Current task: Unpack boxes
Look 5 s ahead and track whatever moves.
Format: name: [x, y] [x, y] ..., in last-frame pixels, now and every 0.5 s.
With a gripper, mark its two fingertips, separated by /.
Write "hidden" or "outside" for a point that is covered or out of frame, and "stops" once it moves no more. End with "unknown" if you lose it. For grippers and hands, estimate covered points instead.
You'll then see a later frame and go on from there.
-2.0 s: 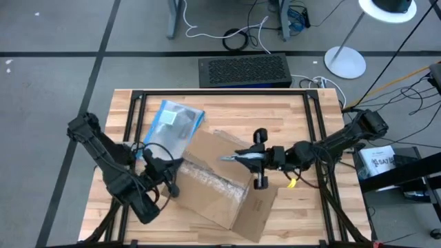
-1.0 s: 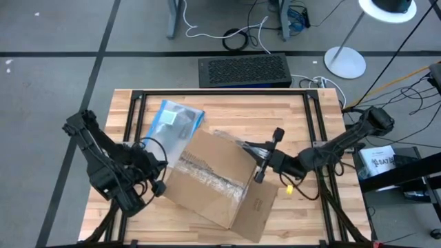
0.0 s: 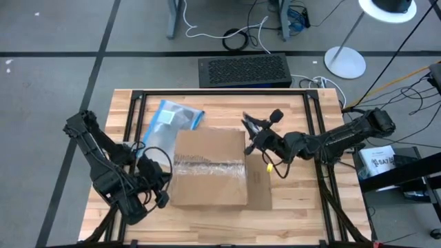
brown cardboard box: [215, 169] [214, 167] [214, 167] [214, 167] [214, 167] [216, 166] [222, 167] [229, 170] [229, 167] [229, 164] [231, 161]
gray box cutter: [252, 127] [258, 132] [228, 144] [202, 152] [196, 151] [194, 150] [198, 153] [209, 159] [222, 161] [236, 163] [245, 164]
robot's left gripper: [175, 174]/[175, 175] [168, 160]/[169, 161] [175, 169]/[175, 171] [181, 179]/[181, 180] [185, 178]/[185, 179] [188, 176]/[189, 178] [194, 171]/[194, 172] [194, 167]/[194, 168] [195, 161]/[195, 162] [198, 156]/[199, 158] [199, 153]/[200, 154]
robot's right gripper: [241, 120]/[243, 117] [254, 122]/[257, 119] [224, 142]/[225, 138] [187, 152]/[188, 147] [185, 150]/[186, 145] [183, 149]/[184, 145] [187, 158]/[188, 154] [203, 156]/[204, 152] [218, 157]/[219, 153] [230, 164]/[232, 160] [236, 166]/[237, 162]

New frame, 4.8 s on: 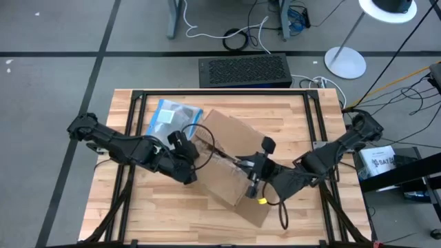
brown cardboard box: [231, 163] [231, 157] [229, 156] [232, 153] [231, 152] [228, 152] [225, 151] [227, 153] [228, 155] stops
clear plastic bag with blue edges: [169, 132] [169, 132] [169, 132] [169, 132] [169, 132] [168, 132] [168, 132] [167, 127] [166, 123] [165, 118] [165, 118]
gray box cutter: [242, 163] [250, 166] [263, 168] [271, 162] [271, 149] [269, 135] [267, 121] [264, 126] [261, 131] [258, 136] [263, 166]
robot's left gripper: [199, 155]/[200, 156] [200, 150]/[201, 151] [199, 150]/[199, 151] [200, 137]/[201, 138] [210, 156]/[210, 157] [196, 147]/[197, 148] [197, 153]/[198, 155] [187, 167]/[187, 168] [185, 148]/[186, 149] [179, 137]/[180, 138] [179, 129]/[180, 130]
robot's right gripper: [234, 162]/[235, 158] [242, 168]/[244, 164] [251, 164]/[253, 160] [260, 159]/[262, 155] [271, 141]/[273, 138] [271, 122]/[274, 119] [264, 107]/[267, 104] [253, 106]/[256, 104] [251, 120]/[253, 117] [252, 130]/[254, 127] [259, 132]/[261, 128]

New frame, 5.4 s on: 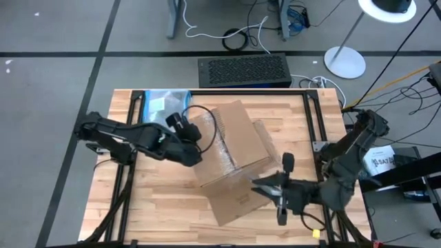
brown cardboard box: [230, 156] [230, 156] [231, 155] [231, 155] [232, 153] [232, 151] [230, 146] [224, 141] [223, 141] [223, 141] [227, 144]
gray box cutter: [267, 189] [252, 185] [253, 184] [249, 177] [250, 176] [252, 174] [254, 167] [260, 158] [263, 143] [263, 134] [272, 136]
robot's left gripper: [197, 131]/[198, 132] [203, 136]/[204, 138] [204, 137]/[205, 138] [205, 138]/[205, 139] [205, 139]/[206, 140] [209, 141]/[209, 142] [211, 142]/[211, 143] [209, 143]/[210, 144] [209, 143]/[209, 144] [210, 144]/[210, 145] [214, 143]/[214, 144]
robot's right gripper: [250, 184]/[251, 179] [238, 186]/[238, 182] [239, 188]/[238, 183] [236, 182]/[235, 178] [236, 180]/[235, 175] [239, 174]/[239, 170] [244, 167]/[244, 163] [250, 157]/[251, 153] [251, 141]/[253, 137] [252, 131]/[254, 127] [262, 131]/[265, 128]

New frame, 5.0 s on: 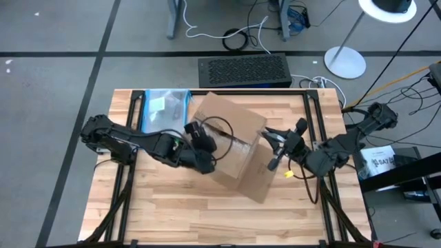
brown cardboard box: [227, 144] [227, 147] [227, 147] [227, 147] [229, 153] [231, 159] [232, 160] [232, 160] [227, 155] [222, 149] [218, 145]
gray box cutter: [272, 136] [278, 145] [280, 147] [276, 133] [271, 123] [265, 113] [274, 123] [273, 136] [266, 131] [258, 121] [252, 114]
robot's left gripper: [214, 143]/[214, 144] [208, 136]/[209, 137] [192, 106]/[193, 107] [193, 95]/[194, 96] [195, 125]/[195, 125] [173, 148]/[173, 148] [197, 144]/[197, 144] [224, 164]/[224, 165] [210, 154]/[210, 155] [205, 148]/[205, 149] [201, 142]/[201, 142]
robot's right gripper: [262, 131]/[265, 128] [268, 141]/[270, 138] [271, 142]/[273, 139] [270, 127]/[272, 125] [264, 109]/[266, 108] [257, 102]/[259, 101] [271, 106]/[273, 105] [273, 125]/[276, 124] [262, 126]/[265, 124] [257, 113]/[260, 112] [246, 107]/[249, 106]

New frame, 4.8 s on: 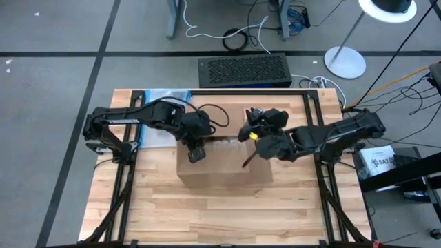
gray box cutter: [253, 115] [252, 113] [251, 111] [251, 116] [253, 126] [253, 125] [252, 122] [244, 109] [237, 99] [246, 120] [259, 149]
robot's left gripper: [202, 145]/[202, 145] [201, 139]/[201, 140] [201, 139]/[201, 139] [201, 134]/[201, 134] [206, 125]/[206, 125] [196, 132]/[196, 133] [170, 128]/[171, 129] [176, 155]/[177, 156] [187, 176]/[187, 176] [180, 164]/[180, 164] [185, 97]/[186, 97]
robot's right gripper: [247, 110]/[250, 109] [244, 105]/[247, 103] [245, 102]/[249, 101] [242, 107]/[245, 106] [243, 121]/[246, 120] [244, 119]/[247, 118] [243, 116]/[246, 115] [238, 105]/[241, 104] [231, 98]/[234, 97] [241, 99]/[244, 97] [252, 152]/[254, 149]

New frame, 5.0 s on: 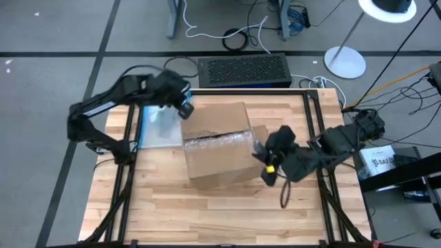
brown cardboard box: [222, 145] [222, 145] [218, 146] [221, 149] [223, 152] [226, 157] [227, 158] [228, 158] [226, 166] [225, 171] [226, 172]
gray box cutter: [259, 149] [245, 161] [244, 152] [260, 128] [274, 109] [278, 112] [263, 106] [248, 100] [251, 108] [248, 117] [245, 117]
robot's left gripper: [185, 97]/[186, 97] [195, 103]/[196, 103] [183, 125]/[183, 126] [176, 130]/[176, 130] [185, 124]/[186, 125] [181, 139]/[181, 139] [187, 128]/[187, 128] [198, 139]/[198, 139] [196, 157]/[196, 157] [199, 160]/[199, 160] [200, 159]/[200, 159]
robot's right gripper: [252, 152]/[254, 149] [241, 164]/[243, 161] [241, 155]/[243, 151] [258, 141]/[260, 138] [262, 107]/[266, 106] [268, 105]/[271, 106] [238, 118]/[241, 117] [229, 96]/[232, 94] [247, 103]/[249, 101] [235, 114]/[237, 112] [235, 115]/[237, 113]

